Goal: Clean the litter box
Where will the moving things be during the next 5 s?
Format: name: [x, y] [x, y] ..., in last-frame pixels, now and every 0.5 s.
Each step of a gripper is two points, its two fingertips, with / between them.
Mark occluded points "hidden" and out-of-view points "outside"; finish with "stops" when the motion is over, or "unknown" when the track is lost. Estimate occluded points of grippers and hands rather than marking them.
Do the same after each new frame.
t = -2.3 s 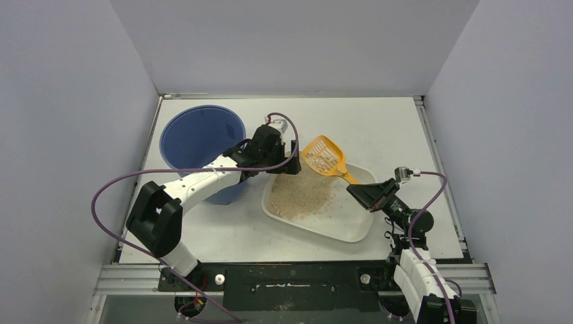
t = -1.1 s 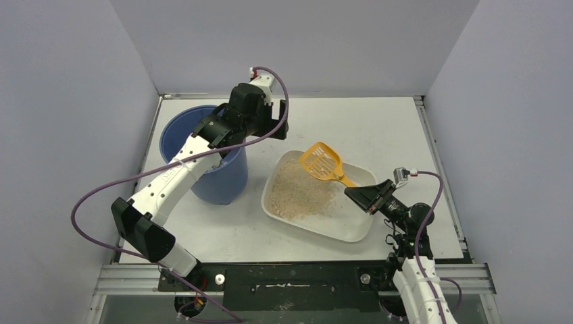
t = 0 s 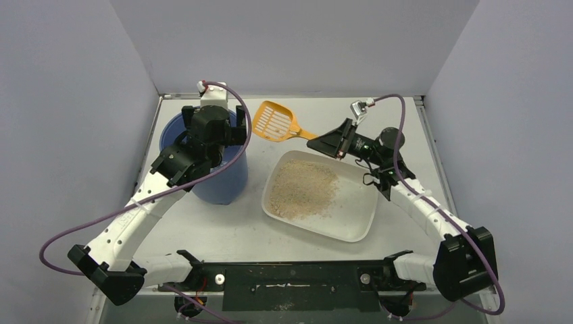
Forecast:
orange slotted litter scoop: [286, 126] [257, 116] [242, 117] [230, 112] [261, 100] [309, 121] [339, 164] [348, 190] [335, 193] [313, 185] [308, 181]
white litter tray: [320, 195] [320, 195] [320, 195] [320, 195] [320, 195] [320, 195] [320, 195] [320, 195] [320, 195] [305, 189] [300, 186]
robot's left gripper: [205, 126]/[238, 126] [187, 116]/[223, 112] [185, 115]/[221, 111] [180, 116]/[216, 110] [188, 116]/[223, 113] [231, 114]/[262, 120] [266, 129]/[293, 139] [270, 144]/[295, 154] [271, 153]/[295, 163] stops
robot's right gripper: [307, 143]/[308, 144] [273, 129]/[275, 128] [253, 131]/[256, 127] [246, 128]/[247, 123] [279, 115]/[283, 110] [327, 139]/[332, 137] [350, 181]/[355, 181] [359, 201]/[363, 202] [346, 200]/[349, 203] [320, 191]/[322, 194] [319, 188]/[320, 190]

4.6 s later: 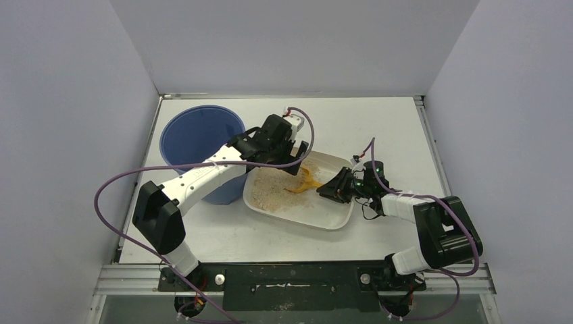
orange slotted litter scoop: [307, 183] [308, 181] [311, 172] [312, 171] [313, 168] [314, 166] [312, 158] [300, 135] [264, 123] [225, 125] [226, 126]
robot's left gripper: [274, 157]/[298, 168] [271, 154]/[296, 164] [262, 142]/[289, 149] [255, 133]/[284, 139] [251, 133]/[280, 139] [248, 133]/[277, 139] [241, 131]/[271, 136] [219, 123]/[252, 127] [202, 120]/[237, 123] [184, 123]/[219, 124] [181, 125]/[216, 126]
robot's right gripper: [318, 191]/[320, 193] [321, 187]/[322, 189] [327, 184]/[328, 186] [330, 185]/[330, 187] [331, 183]/[330, 185] [330, 185]/[330, 186] [330, 180]/[330, 181] [324, 154]/[324, 155] [275, 126]/[277, 125] [245, 139]/[247, 134] [249, 136]/[251, 131]

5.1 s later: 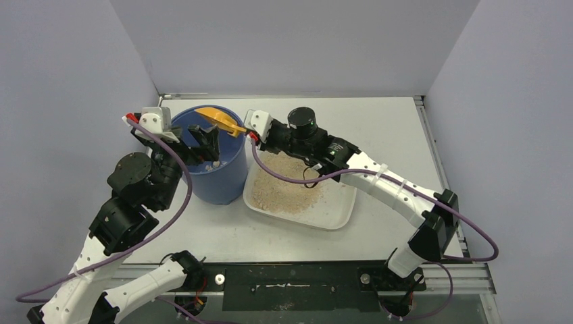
orange slotted litter scoop: [227, 124] [272, 115] [310, 125] [293, 164] [289, 172] [292, 175] [295, 181] stops
robot's left gripper: [181, 125]/[216, 126] [193, 127]/[228, 129] [208, 125]/[242, 128] [225, 126]/[257, 131] [225, 127]/[257, 131] [226, 127]/[257, 132] [228, 128]/[259, 133] [234, 130]/[264, 136] [245, 128]/[274, 136] [271, 148]/[298, 158] [269, 170]/[294, 182]
robot's right gripper: [250, 136]/[251, 131] [284, 129]/[288, 124] [320, 146]/[325, 144] [305, 173]/[308, 173] [300, 176]/[303, 177] [308, 179]/[319, 181] [329, 163]/[354, 167] [347, 149]/[376, 152] [344, 139]/[376, 140] [348, 147]/[380, 149] [346, 160]/[377, 161]

